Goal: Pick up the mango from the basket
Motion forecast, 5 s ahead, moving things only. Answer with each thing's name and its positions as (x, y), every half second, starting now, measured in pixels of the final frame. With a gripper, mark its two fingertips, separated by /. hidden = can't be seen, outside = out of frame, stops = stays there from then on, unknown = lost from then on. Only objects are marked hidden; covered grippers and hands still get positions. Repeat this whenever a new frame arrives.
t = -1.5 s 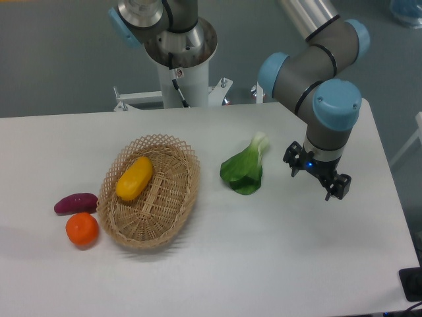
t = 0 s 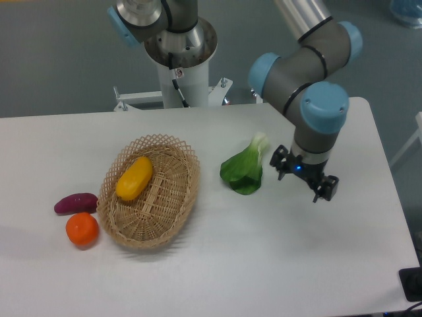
yellow mango: (134, 178) (134, 178) (134, 178) (134, 178) (135, 178) (136, 180) (138, 181) (154, 186) (182, 193) (216, 197) (259, 195)
gripper: (316, 201)/(283, 180) (283, 211)/(248, 193) (228, 198)/(198, 179) (172, 191)/(144, 171) (147, 188)/(121, 166) (146, 194)/(120, 173) (144, 201)/(122, 184) (141, 197)/(134, 192) (164, 204)/(155, 199) (226, 208)/(216, 204) (280, 201)/(269, 197)

